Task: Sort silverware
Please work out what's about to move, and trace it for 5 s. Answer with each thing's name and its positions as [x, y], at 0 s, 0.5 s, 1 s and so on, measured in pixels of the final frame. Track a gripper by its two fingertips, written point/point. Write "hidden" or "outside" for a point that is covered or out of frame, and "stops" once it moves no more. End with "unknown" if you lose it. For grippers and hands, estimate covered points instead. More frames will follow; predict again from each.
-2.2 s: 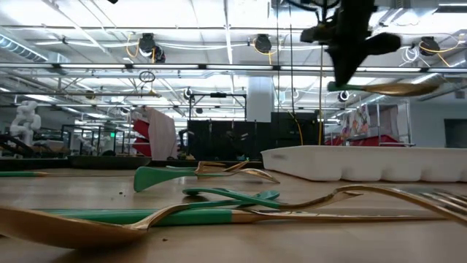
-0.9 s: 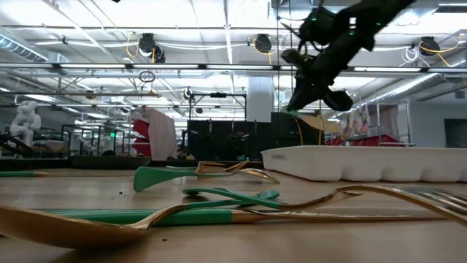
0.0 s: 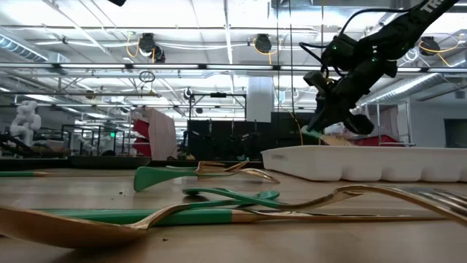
green-handled gold knife: [331, 140] [326, 150] hidden hidden hidden hidden hidden hidden hidden hidden hidden
robot's left gripper: [125, 7]/[127, 4] [125, 8]/[128, 5] [125, 8]/[127, 6] [125, 8]/[127, 6] [127, 6]/[129, 4] [130, 0]/outside outside outside outside outside outside
robot's right gripper: [308, 132]/[308, 132] [304, 144]/[304, 144] [308, 147]/[309, 148] [305, 136]/[313, 143] [423, 86]/[429, 94] [437, 53]/[440, 72] [323, 37]/[318, 67] [226, 105]/[275, 153] [264, 121]/[319, 170] [255, 206]/[326, 246] [356, 261]/[358, 262]

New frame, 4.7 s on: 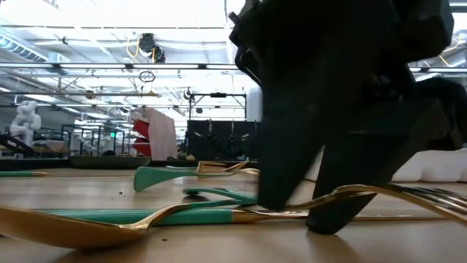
green-handled gold fork: [338, 199] [325, 195] [347, 77] [372, 31] [392, 53] [400, 78] [403, 97] [404, 115] [404, 135] hidden hidden
robot's right gripper: [324, 247]/[361, 259] [333, 225]/[334, 226] [329, 80]/[329, 80] [366, 32]/[366, 32] [377, 67]/[377, 67] [403, 79]/[403, 79] [400, 86]/[400, 86] [401, 120]/[401, 120] [396, 132]/[396, 132] [394, 151]/[394, 151] [380, 142]/[396, 152]

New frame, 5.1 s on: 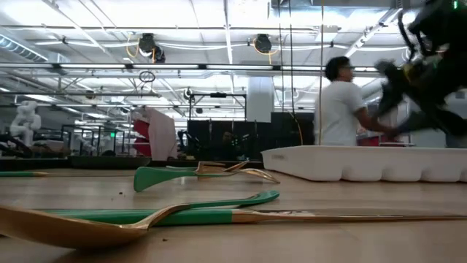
green-handled gold spoon: [211, 168] [211, 168] [211, 168] [211, 168] [211, 168] [209, 167] [219, 118] [246, 115] [275, 127] [293, 134] hidden
robot's left gripper: outside [174, 26]/[180, 25] [213, 96]/[215, 96] [210, 139]/[211, 137] [207, 162]/[207, 162] [203, 173]/[203, 173] [214, 119]/[214, 119] [258, 94]/[258, 94] [287, 118]/[286, 118] [289, 135]/[289, 135] [293, 152]/[292, 153]
robot's right gripper: [368, 122]/[383, 135] outside/[363, 3] outside outside outside outside outside outside outside outside outside

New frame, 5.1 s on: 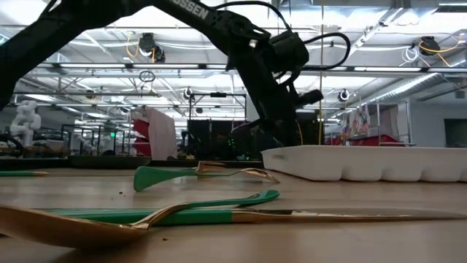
robot's left gripper: [293, 154]/[293, 154] [296, 156]/[293, 158] [302, 154]/[298, 156] [309, 139]/[301, 146] [238, 56]/[243, 57] [166, 47]/[170, 45] [94, 64]/[96, 63] [46, 128]/[40, 127] [12, 141]/outside [32, 154]/[22, 155] [31, 176]/[23, 178]

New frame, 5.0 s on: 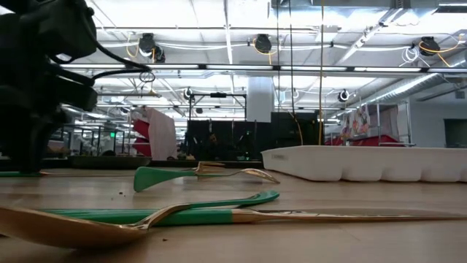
green-handled gold knife: [52, 174] [47, 174] [44, 174] [44, 174] [45, 173] [61, 160] [118, 113] [204, 45] [255, 69] [289, 89] [323, 109]
robot's left gripper: [31, 176]/[23, 178] [42, 162]/[39, 163] [23, 168]/[18, 169] [29, 175]/[26, 178] [20, 182]/[19, 183] [42, 167]/[42, 168] [118, 113]/[119, 113] [205, 48]/[205, 48] [264, 64]/[263, 64] [302, 88]/[301, 89] [319, 110]/[318, 111]

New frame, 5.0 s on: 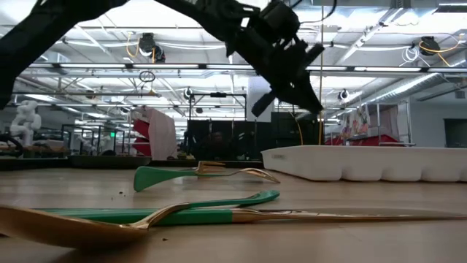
green-handled gold knife: [323, 109] [334, 123] [336, 140] [334, 153] hidden hidden hidden hidden hidden hidden hidden
robot's left gripper: [319, 110]/[318, 111] [326, 128]/[324, 129] [325, 146]/[324, 148] [321, 157]/[320, 158] [318, 156]/[317, 157] [321, 163]/[320, 163] [321, 166]/[320, 167] [326, 163]/[322, 167] [324, 164]/[320, 168] [314, 158]/[310, 162] [304, 162]/[299, 165]

